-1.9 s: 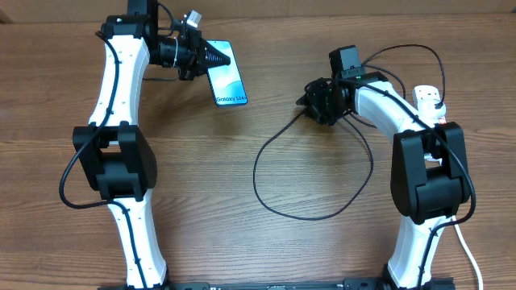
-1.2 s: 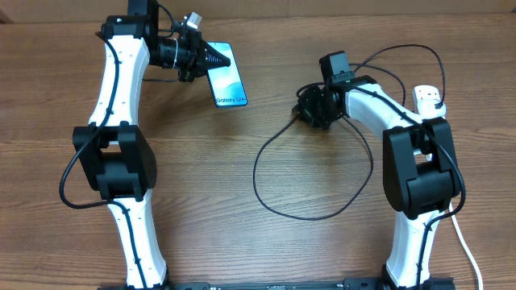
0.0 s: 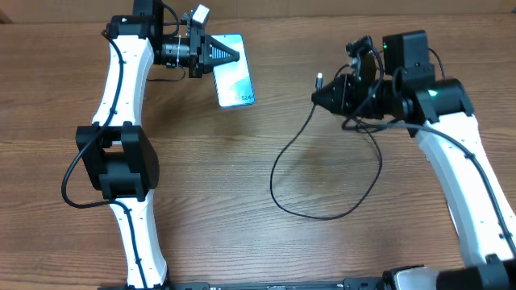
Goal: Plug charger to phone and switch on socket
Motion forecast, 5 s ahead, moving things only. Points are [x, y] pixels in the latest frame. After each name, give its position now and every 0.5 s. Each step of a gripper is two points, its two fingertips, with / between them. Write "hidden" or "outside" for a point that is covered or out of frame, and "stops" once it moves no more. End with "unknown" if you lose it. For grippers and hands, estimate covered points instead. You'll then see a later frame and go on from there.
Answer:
blue-screen Galaxy smartphone: [233, 70] [246, 70] [254, 73] [262, 77] [266, 79] stops
black charger cable plug: [318, 81] [291, 123] [275, 127] [267, 127] [267, 125] stops
robot's left gripper: [238, 55]/[238, 55] [255, 55]/[255, 55] [266, 59]/[266, 58] [273, 62]/[273, 62] [275, 63]/[275, 62] [275, 63]/[275, 63] [275, 64]/[275, 64] [275, 65]/[275, 65] [276, 65]/[276, 65] stops
robot's right gripper: [316, 101]/[316, 101] [289, 144]/[289, 144] [274, 145]/[274, 145] [267, 145]/[267, 145] [267, 143]/[267, 143] stops

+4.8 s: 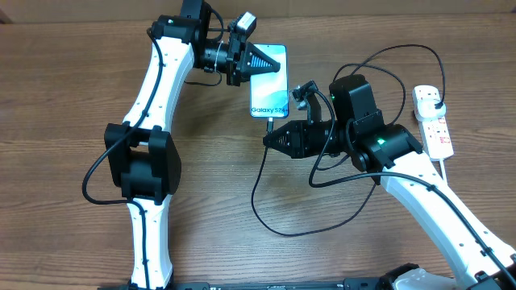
blue-screen Galaxy smartphone: [268, 81] [270, 79] [271, 77] [271, 76] [270, 75] [270, 75] [271, 76] [268, 83] [259, 101] [251, 122] [250, 131]
black charger cable plug: [270, 124] [270, 123] [271, 122] [271, 121] [271, 120] [271, 119] [271, 119] [268, 126] [259, 142] [249, 159] [249, 165]
robot's left gripper: [279, 66]/[279, 66] [281, 63]/[281, 63] [281, 61]/[281, 61] [281, 61]/[281, 61] [281, 61]/[281, 61] [281, 61]/[281, 60] [281, 61]/[281, 60] [279, 66]/[279, 66] [264, 90]/[265, 90] [258, 115]/[259, 114] [258, 123]/[258, 123]
robot's right gripper: [267, 141]/[267, 141] [267, 141]/[267, 141] [269, 140]/[269, 140] [269, 138]/[269, 138] [270, 137]/[270, 137] [269, 133]/[269, 133] [271, 128]/[273, 128] [277, 128]/[287, 128] [300, 127]/[313, 131] [302, 132]/[318, 137] [303, 133]/[319, 138]

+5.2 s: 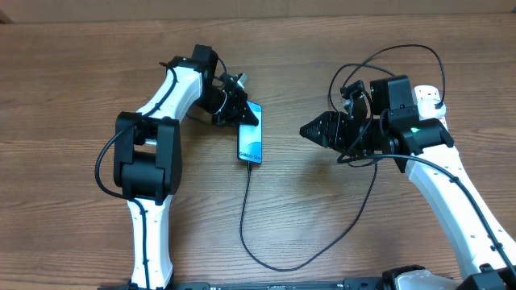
blue-screen Galaxy smartphone: [250, 132] [246, 136] [244, 140] stops
robot's left gripper: [257, 123]/[257, 123] [250, 128]/[254, 126] [242, 132]/[257, 127] [210, 126]/[231, 121] [177, 56]/[215, 51] [175, 57]/[218, 52] stops
robot's right gripper: [303, 134]/[319, 138] [303, 134]/[319, 139] [303, 134]/[319, 139] [308, 132]/[323, 137] [401, 112]/[401, 112] [475, 122]/[475, 122] [463, 124]/[463, 124] [443, 120]/[443, 120] stops

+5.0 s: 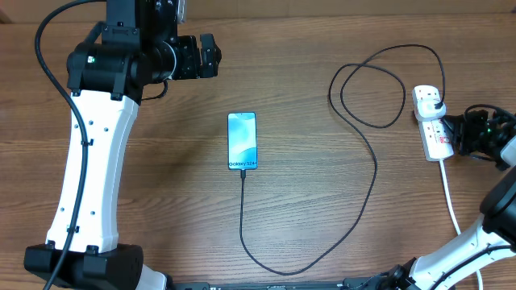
robot's right gripper: [442, 119]/[442, 119] [437, 121]/[437, 121] [467, 117]/[467, 117] [416, 136]/[429, 141] [400, 156]/[436, 171] [383, 149]/[430, 140] [371, 156]/[416, 150] [367, 163]/[409, 158] [363, 165]/[405, 161] stops

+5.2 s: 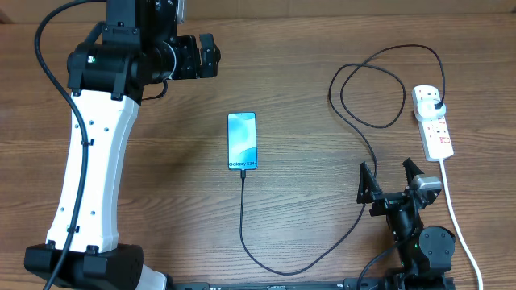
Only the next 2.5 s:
robot's left gripper: [172, 59]/[216, 55] [142, 79]/[190, 78] [143, 136]/[188, 140] [148, 158]/[193, 166] [148, 168]/[192, 174] [147, 168]/[191, 174]

